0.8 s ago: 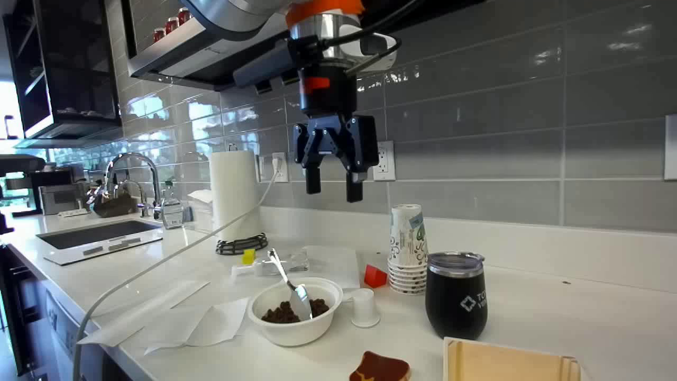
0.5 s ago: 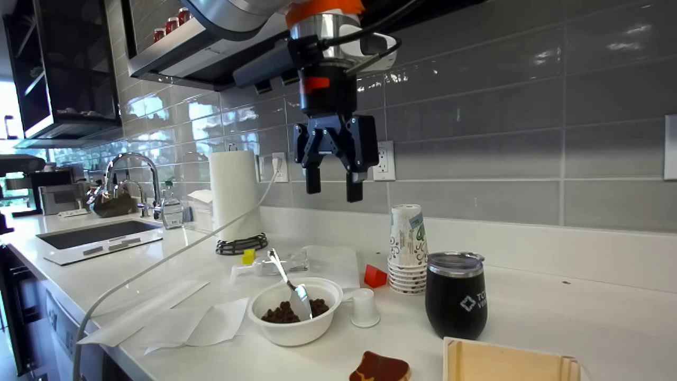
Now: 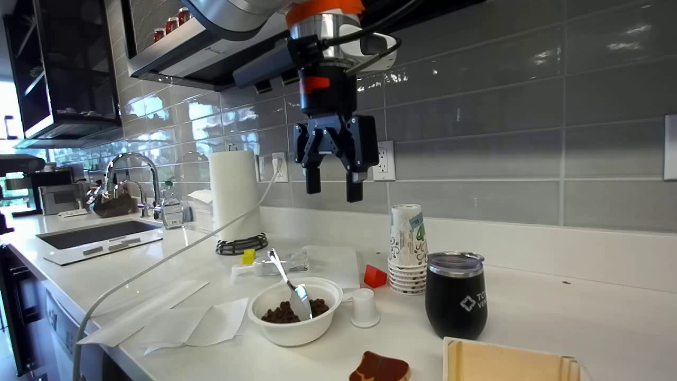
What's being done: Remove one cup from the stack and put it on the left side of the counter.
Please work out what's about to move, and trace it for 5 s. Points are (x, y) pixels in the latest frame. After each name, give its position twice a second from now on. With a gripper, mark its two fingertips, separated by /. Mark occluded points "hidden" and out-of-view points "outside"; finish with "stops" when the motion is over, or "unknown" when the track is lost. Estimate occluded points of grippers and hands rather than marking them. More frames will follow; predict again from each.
patterned paper cup: (407, 237) (407, 237) (407, 237) (407, 237) (407, 237) (407, 237) (410, 238) (411, 236) (410, 225) (409, 206) (393, 206)
gripper: (355, 201)/(316, 194) (355, 201)/(316, 194) (355, 200)/(317, 194) (364, 187)/(335, 180) (393, 195)/(370, 186) (416, 209)/(396, 200) (424, 219)/(409, 211) (420, 213)/(416, 211) (418, 212)/(417, 212) (416, 189)/(415, 189) (409, 164)/(408, 163)

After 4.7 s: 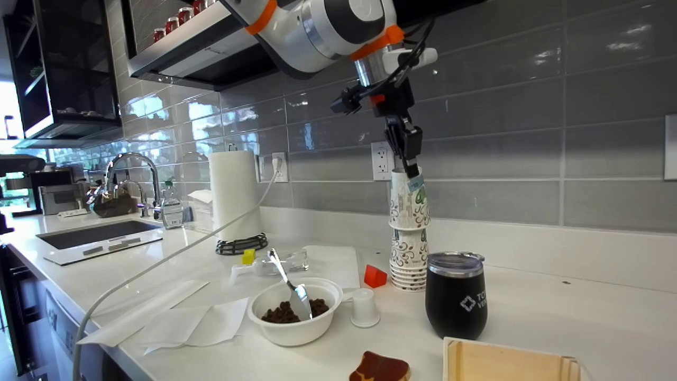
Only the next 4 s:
patterned paper cup: (408, 200) (386, 210) (363, 219) (339, 224) (310, 220) (282, 217) (259, 221) (242, 236) (232, 253)
gripper: (414, 177)/(414, 177) (405, 162)/(404, 162) (378, 163)/(378, 163) (343, 203)/(342, 203) (315, 195)/(315, 195) (284, 190)/(284, 190) (262, 193)/(261, 193) (246, 208)/(244, 208) (239, 231)/(238, 231)

